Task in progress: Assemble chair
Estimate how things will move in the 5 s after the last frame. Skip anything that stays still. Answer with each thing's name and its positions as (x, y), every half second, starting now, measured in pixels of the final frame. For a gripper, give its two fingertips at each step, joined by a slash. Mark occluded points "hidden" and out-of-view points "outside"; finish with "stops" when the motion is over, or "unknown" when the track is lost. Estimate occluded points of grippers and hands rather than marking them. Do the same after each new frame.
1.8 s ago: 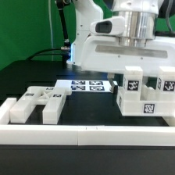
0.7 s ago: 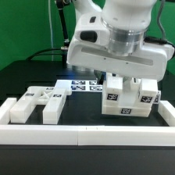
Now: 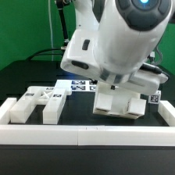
white chair seat with legs: (118, 99) (117, 100) (115, 100) stops
gripper: (97, 82)/(111, 86) (91, 80)/(108, 86) (85, 79)/(111, 88) (81, 80)/(108, 89) (81, 85)/(108, 94) (81, 83)/(109, 92) (87, 80)/(117, 88) (89, 84)/(120, 88) (74, 84)/(104, 86) (58, 84)/(88, 84) (39, 89)/(68, 89)

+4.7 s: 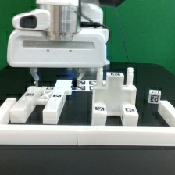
gripper: (46, 85)/(75, 85) (39, 89)/(68, 89) (35, 99)/(64, 99) (34, 103)/(64, 103) (35, 104)/(64, 104) (37, 106)/(66, 106) (37, 109)/(65, 109) (40, 112)/(68, 112) (41, 112)/(69, 113) (43, 113)/(63, 113) (46, 112)/(59, 113)

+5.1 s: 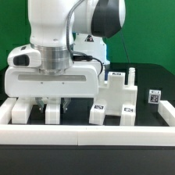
white chair backrest frame: (40, 101) (45, 90) (49, 80) (54, 71) (62, 62) (76, 58) (92, 57) (107, 56) (116, 57) (117, 58) (118, 58)
gripper: (46, 112)/(59, 112) (52, 108)/(65, 108) (55, 90)/(68, 90) (52, 90)/(65, 90) (71, 68)/(84, 68) (77, 68)/(90, 68) (108, 62)/(122, 62) (112, 65)/(125, 65) (125, 66)/(139, 67) stops

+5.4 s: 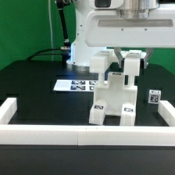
white chair seat with legs: (115, 99) (115, 99) (115, 99) (115, 99) (114, 98) (112, 97) (110, 99) stops
white chair backrest frame: (118, 59) (119, 59) (119, 59) (119, 62) (116, 68) (113, 74) (112, 77) stops
gripper: (126, 67)/(139, 67) (125, 67)/(139, 67) (126, 67)/(140, 67) (127, 68)/(141, 68) (124, 77)/(137, 78) (121, 83)/(134, 84) (119, 87)/(132, 88) (120, 88)/(133, 89) (112, 87)/(141, 89) (112, 84)/(142, 86) (116, 67)/(147, 68)

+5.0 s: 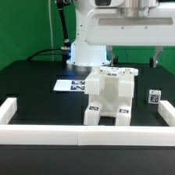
white chair seat with legs: (110, 100) (110, 100) (110, 100) (110, 100) (110, 100) (110, 100) (110, 100) (111, 97) (112, 93) stops
gripper: (116, 67)/(147, 68) (143, 54)/(173, 56) (146, 56)/outside (157, 68)/outside (157, 71)/outside (152, 82)/outside (150, 85)/outside (148, 89)/(173, 92) (146, 88)/(172, 91) (144, 71)/(171, 72) (135, 58)/(162, 59)

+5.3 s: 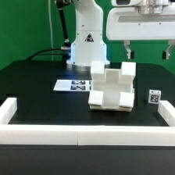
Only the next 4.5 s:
white chair seat with legs: (112, 93) (112, 93) (112, 93) (112, 94) (113, 96) (113, 98) stops
gripper: (134, 58)/(162, 59) (110, 60)/(137, 60) (105, 60)/(132, 60) (95, 64)/(123, 65) (95, 69)/(124, 70) (95, 74)/(124, 75) (98, 75)/(128, 76) (103, 68)/(133, 69) (113, 56)/(142, 56) (130, 61)/(157, 63)

